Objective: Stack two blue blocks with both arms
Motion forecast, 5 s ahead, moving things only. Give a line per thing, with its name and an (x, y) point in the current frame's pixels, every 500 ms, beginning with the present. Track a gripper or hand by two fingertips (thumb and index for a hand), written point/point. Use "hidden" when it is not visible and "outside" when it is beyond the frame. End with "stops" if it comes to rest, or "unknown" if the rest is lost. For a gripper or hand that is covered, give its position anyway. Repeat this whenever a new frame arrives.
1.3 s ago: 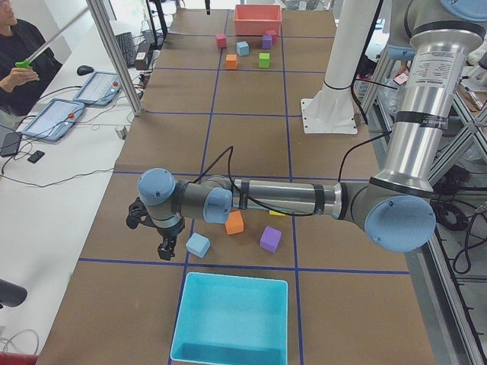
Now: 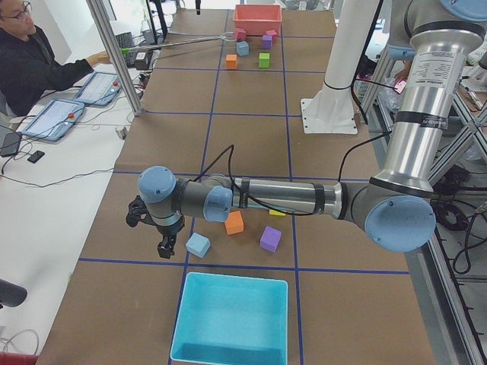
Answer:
reacher stick with green handle: (172, 44) (155, 46) (138, 48) (115, 46) (79, 34) (62, 29) (72, 34) (81, 40) stops
hand on the left: (110, 54)/(115, 59) (94, 58)/(100, 63) (79, 62)/(85, 67) (65, 63)/(70, 69) (52, 59)/(57, 65) (47, 58)/(52, 64) (53, 59)/(57, 64) (59, 60)/(63, 65) outside outside outside
robot's left gripper: (171, 253)/(181, 228) (170, 251)/(179, 225) (167, 247)/(176, 222) (167, 247)/(175, 221) (165, 244)/(173, 219) stops
robot's right gripper: (200, 17)/(200, 10) (200, 18)/(201, 11) (213, 24)/(213, 18) (218, 25)/(218, 19) (227, 26)/(227, 20) (237, 34)/(235, 28) (241, 42)/(239, 35) (241, 49)/(238, 41) (243, 50)/(240, 43) (245, 53)/(242, 45) (245, 54)/(242, 47)

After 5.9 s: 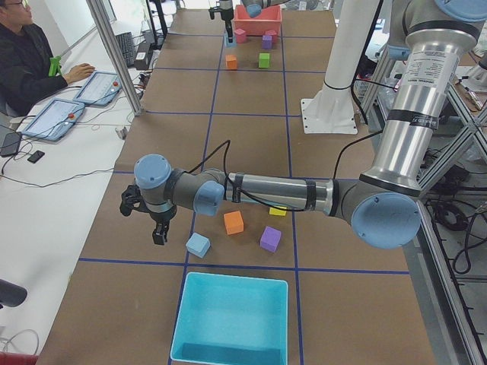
light blue block: (230, 40) (230, 49) (241, 74) (244, 88) (246, 101) (238, 108) (236, 110) stops
light blue block: (198, 245) (198, 245) (198, 245) (198, 245) (198, 245) (198, 245) (198, 245) (199, 245) (199, 245) (199, 244) (193, 205)
robot's left gripper: (164, 240)/(171, 215) (164, 237)/(171, 212) (166, 237)/(174, 214) (171, 239)/(179, 217) (179, 247)/(187, 225) (183, 250)/(191, 228) (187, 249)/(195, 228) (190, 252)/(198, 231) (191, 254)/(200, 235) (194, 251)/(200, 238) (187, 229)/(192, 218)
robot's right gripper: (232, 45)/(231, 41) (230, 54)/(230, 49) (240, 77)/(241, 71) (247, 95)/(247, 89) (247, 106)/(248, 100) (239, 113)/(240, 106) (232, 108)/(233, 99) (225, 89)/(227, 79) (225, 81)/(226, 72) (223, 74)/(224, 66) (221, 67)/(221, 58)

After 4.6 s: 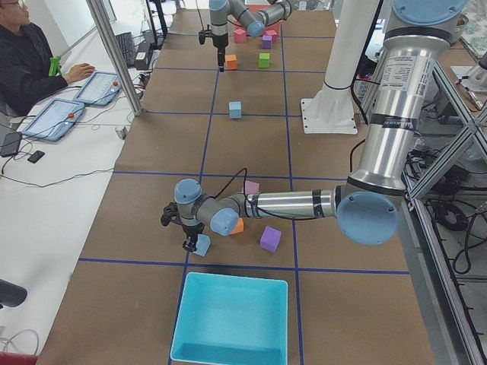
light blue block: (199, 244) (192, 197) (188, 153) (207, 131) (226, 109) (237, 97) (237, 99) stops
robot's left gripper: (194, 250)/(200, 238) (184, 220)/(189, 209) (182, 164)/(184, 154) (204, 123)/(204, 115) (226, 102)/(225, 95) (238, 102)/(237, 96) (239, 104)/(238, 98) (236, 105)/(235, 99) (235, 105)/(233, 98) (233, 104)/(232, 98) (233, 105)/(231, 94)
robot's right gripper: (223, 74)/(224, 65) (220, 64)/(220, 55) (217, 43)/(216, 35) (215, 30)/(213, 22) (214, 25)/(212, 17) stops

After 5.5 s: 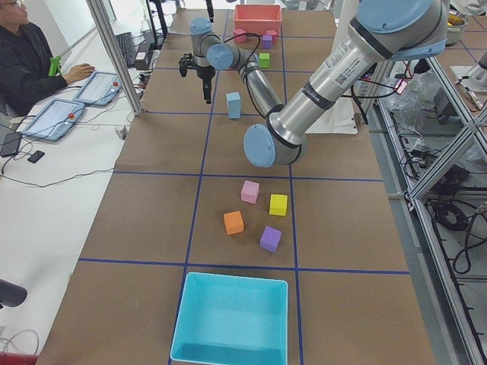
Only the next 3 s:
robot's left gripper: (214, 102)/(214, 89) (188, 131)/(193, 115) (173, 175)/(181, 155) (172, 222)/(181, 197) (183, 261)/(192, 233) (186, 281)/(194, 252) (185, 282)/(193, 252)
robot's right gripper: (213, 25)/(211, 17) (212, 25)/(211, 17) (211, 23)/(210, 15) (210, 14)/(211, 7) (212, 9)/(214, 2) stops

